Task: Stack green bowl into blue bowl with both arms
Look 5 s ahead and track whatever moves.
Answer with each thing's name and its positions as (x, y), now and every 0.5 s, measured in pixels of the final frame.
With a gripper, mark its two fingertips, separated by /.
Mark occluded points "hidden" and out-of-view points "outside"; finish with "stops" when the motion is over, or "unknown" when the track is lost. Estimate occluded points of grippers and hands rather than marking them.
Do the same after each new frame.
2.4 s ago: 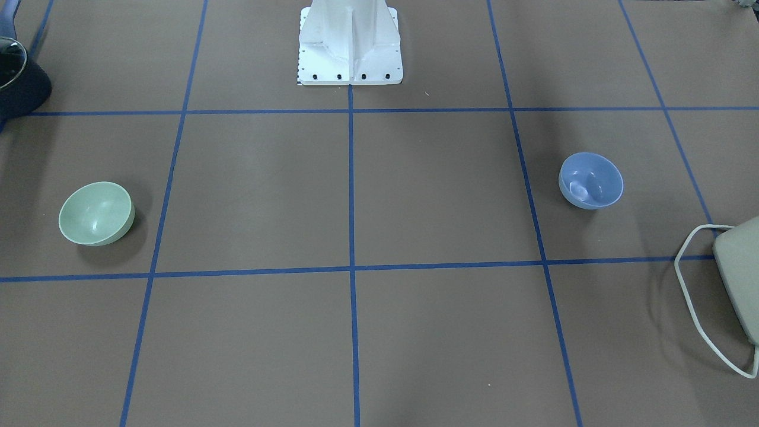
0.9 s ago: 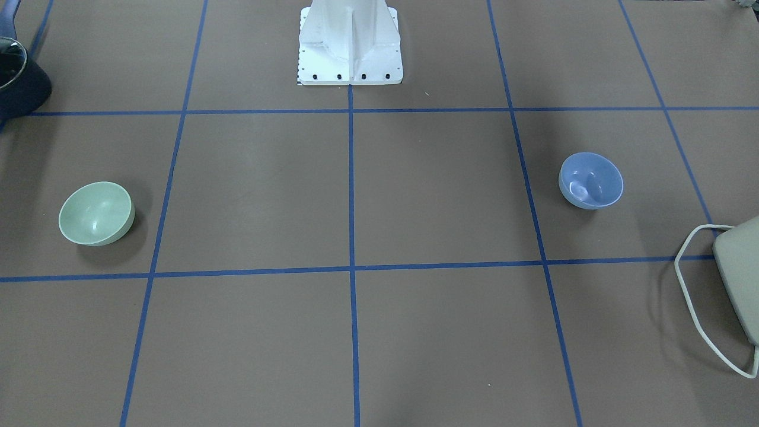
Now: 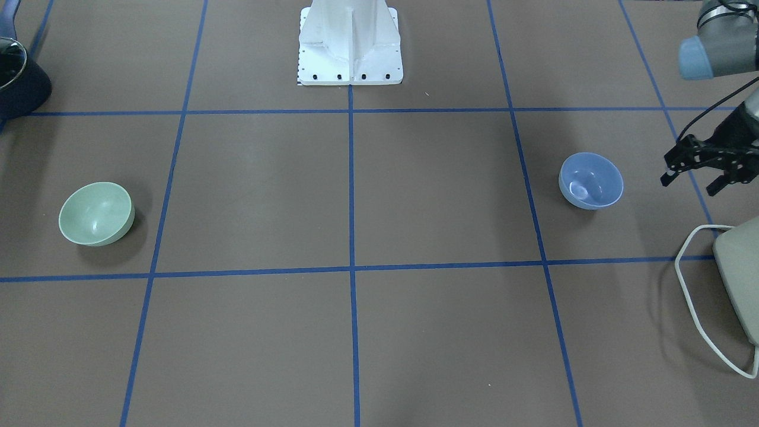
blue bowl: (591, 180) (591, 180) (590, 180) (564, 179) (534, 178) (488, 178) (420, 179) (352, 180) stops
robot's left gripper: (707, 193)/(664, 184) (648, 191)/(608, 182) (625, 189)/(604, 184) (613, 188)/(611, 187) (592, 181)/(591, 180) (496, 181)/(495, 181) (401, 178)/(400, 178) (383, 186)/(382, 186) (381, 187)/(379, 187) (392, 189)/(365, 185) (463, 185)/(419, 177)

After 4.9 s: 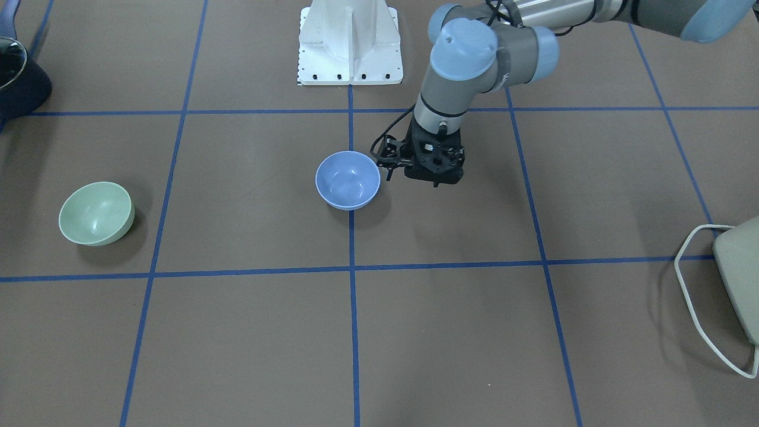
green bowl: (97, 213) (97, 213) (97, 213) (97, 213) (97, 213) (98, 213) (98, 213) (106, 213) (137, 213) (191, 205) (272, 187)
robot's left gripper: (433, 186)/(390, 180) (563, 196)/(514, 184) outside/(709, 178) outside outside outside outside outside outside outside outside
robot's right gripper: outside outside outside (67, 198)/(13, 203) (65, 208)/(12, 216) (71, 223)/(29, 231) (77, 222)/(44, 229) (67, 224)/(65, 224) (84, 218)/(82, 219) (159, 218)/(157, 219) (262, 184)/(260, 184)

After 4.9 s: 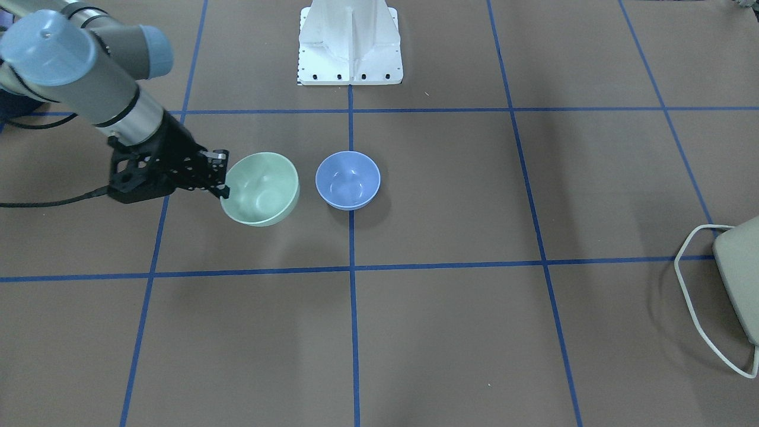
green bowl: (260, 189) (301, 181) (342, 174) stops
robot's right gripper: (232, 194)/(230, 194) (312, 170)/(309, 170) (319, 171)/(317, 171) (316, 175)/(314, 175) (317, 176)/(315, 176) (318, 176)/(315, 176) (317, 184)/(289, 184) (202, 229)/(149, 232) (4, 224)/outside outside outside

